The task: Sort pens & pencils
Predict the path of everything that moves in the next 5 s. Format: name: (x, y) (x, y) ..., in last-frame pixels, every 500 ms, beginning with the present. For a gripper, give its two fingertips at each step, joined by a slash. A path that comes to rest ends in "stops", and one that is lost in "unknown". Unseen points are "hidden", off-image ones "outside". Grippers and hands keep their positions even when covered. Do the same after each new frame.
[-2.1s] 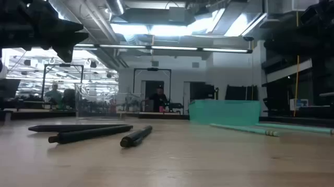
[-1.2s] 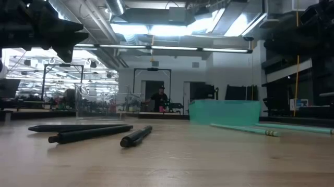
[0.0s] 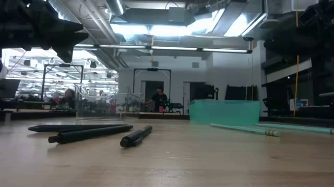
mint green pencil: (295, 128) (295, 128) (295, 128) (295, 128) (295, 128) (295, 128) (295, 128) (295, 128) (295, 128) (295, 128) (283, 129)
robot's left gripper: (87, 35)/(82, 28) (87, 35)/(82, 28) (87, 35)/(82, 28) (88, 35)/(82, 29) (90, 36)/(86, 32) (88, 19)/(84, 14) (92, 8)/(89, 1) (136, 16)/(136, 11) (148, 26)/(149, 21) (146, 32)/(147, 27) (146, 32)/(147, 27)
robot's right gripper: (273, 37)/(265, 46) (273, 37)/(265, 46) (273, 37)/(265, 46) (273, 37)/(265, 46) (273, 37)/(265, 46) (273, 33)/(265, 41) (274, 11)/(266, 22) (268, 29)/(268, 37) (299, 84)/(305, 86) (279, 119)/(286, 119) (274, 130)/(281, 128)

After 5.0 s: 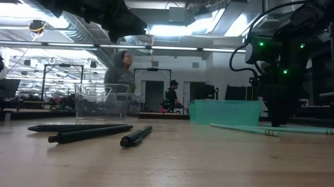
green pencil with eraser: (244, 129) (224, 130) (204, 131) (185, 132) (172, 132) (168, 132) stops
teal pencil: (315, 128) (315, 128) (315, 128) (315, 128) (315, 128) (315, 128) (315, 128) (309, 114) (294, 80) (237, 88) hidden
robot's right gripper: (274, 130)/(281, 128) (281, 133)/(283, 132) (288, 130)/(289, 130) (288, 118)/(288, 118) (300, 124)/(309, 122) (311, 135)/(322, 134) (311, 135)/(312, 135) (301, 121)/(301, 121) (261, 77)/(261, 77) (221, 81)/(221, 82) (214, 84)/(219, 87)

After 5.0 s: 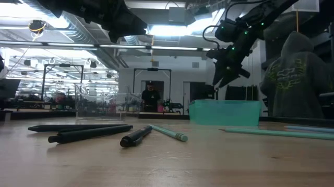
light blue pencil: (317, 129) (317, 129) (317, 129) (317, 129) (317, 129) (317, 129) (317, 129) (317, 129) (303, 86) (225, 60) hidden
robot's right gripper: (214, 84)/(219, 87) (243, 69)/(249, 73) (289, 85)/(295, 89) (319, 117)/(326, 119) (307, 125)/(316, 128) (317, 140)/(324, 138) (314, 139)/(317, 139) (308, 131)/(309, 131) (265, 80)/(265, 81) (223, 60)/(223, 61) (217, 71)/(221, 74)

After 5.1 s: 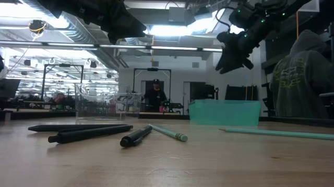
mint green pencil: (281, 133) (281, 133) (281, 133) (281, 133) (281, 133) (281, 133) (281, 133) (280, 133) (282, 124) (267, 87) (237, 69)
robot's right gripper: (216, 69)/(220, 73) (212, 40)/(214, 50) (247, 42)/(247, 51) (280, 81)/(276, 85) (277, 105)/(273, 109) (271, 116)/(268, 117) (283, 145)/(279, 142) (288, 151)/(287, 150) (282, 137)/(282, 137) (254, 80)/(254, 80) (226, 56)/(227, 57)

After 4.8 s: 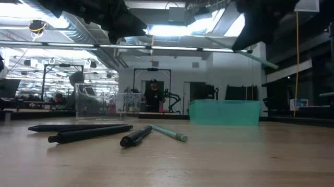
green pencil with eraser: (168, 132) (168, 132) (168, 132) (168, 132) (168, 132) (168, 132) (169, 132) (173, 132) (178, 131) (183, 129) (183, 130)
mint green pencil: (241, 52) (231, 94) (225, 119) stops
robot's right gripper: (233, 51)/(234, 51) (223, 68)/(223, 69) (213, 68)/(219, 71) (204, 48)/(208, 56) (166, 80)/(174, 87) (148, 107)/(159, 110) (154, 130)/(166, 132) (193, 140)/(199, 137) (201, 140)/(202, 138) (199, 145)/(200, 142) (197, 148)/(197, 146)

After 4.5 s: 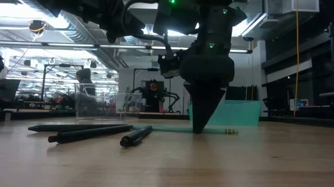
green pencil with eraser: (183, 129) (183, 130) (182, 130) (189, 130) (193, 129) (193, 129) (193, 129) (197, 126) stops
black pen: (77, 128) (74, 129) (71, 130) stops
robot's right gripper: (199, 145)/(200, 142) (197, 148)/(197, 146) (197, 145)/(197, 145) (200, 122)/(200, 122) (198, 115)/(198, 115) (196, 124)/(199, 123) (210, 141)/(211, 138) (208, 132)/(208, 132) (205, 99)/(205, 99) (237, 111)/(236, 111) (245, 136)/(243, 133)

